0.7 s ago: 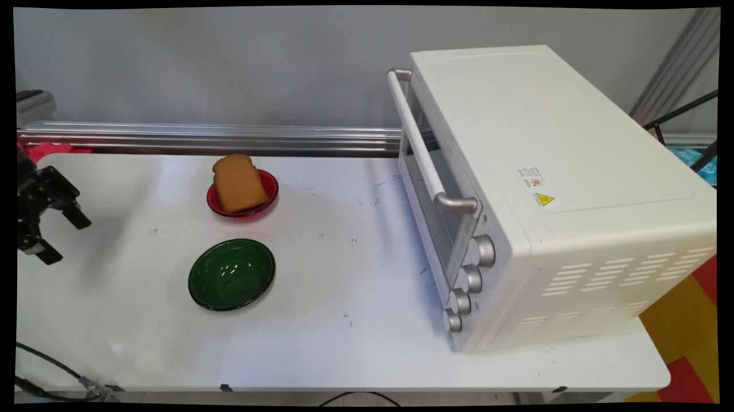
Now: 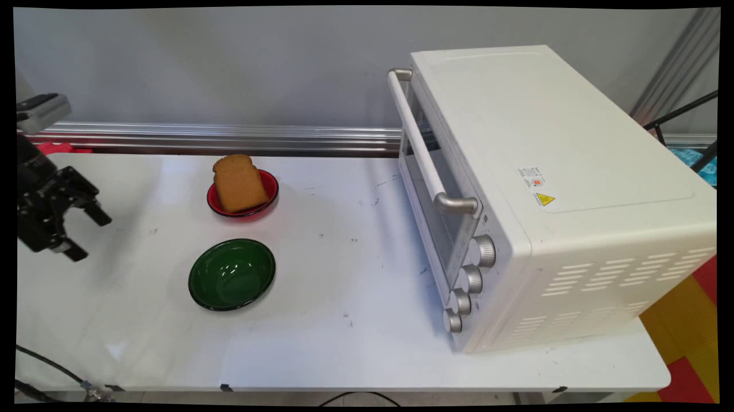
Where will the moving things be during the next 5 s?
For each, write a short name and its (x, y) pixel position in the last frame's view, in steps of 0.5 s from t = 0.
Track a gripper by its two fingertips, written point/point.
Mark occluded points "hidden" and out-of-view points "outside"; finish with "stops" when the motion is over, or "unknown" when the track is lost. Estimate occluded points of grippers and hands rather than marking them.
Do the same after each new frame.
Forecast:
black robot gripper: (80, 256)/(105, 221) (164, 206)/(178, 174) (247, 155)/(250, 126) (311, 110)/(307, 81) (355, 86)/(349, 58) (391, 84)/(382, 59) (410, 92)/(400, 68) (417, 105)/(405, 79) (422, 116)/(410, 89) (425, 113)/(413, 91) (425, 120)/(415, 98)

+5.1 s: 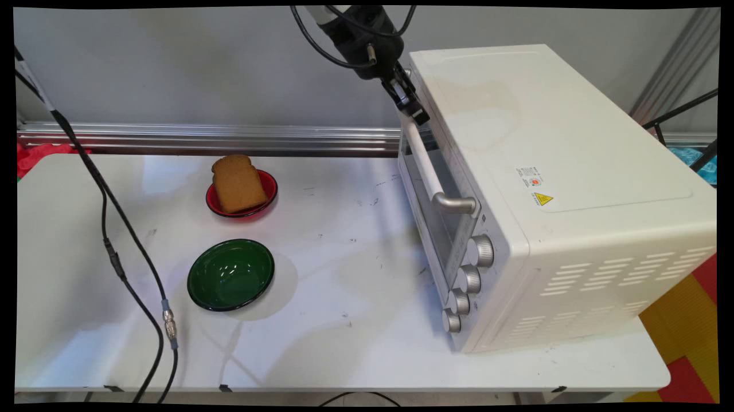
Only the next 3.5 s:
white oven door with glass window: (432, 181) (430, 181) (422, 182) (409, 186) (396, 192) (383, 199) (370, 206) (362, 213)
black robot gripper: (425, 121)/(415, 100) (423, 127)/(414, 108) (411, 135)/(405, 120) (389, 145)/(384, 132) (368, 160)/(364, 147) (347, 175)/(345, 162) (327, 190)/(326, 178) (313, 200)/(313, 188)

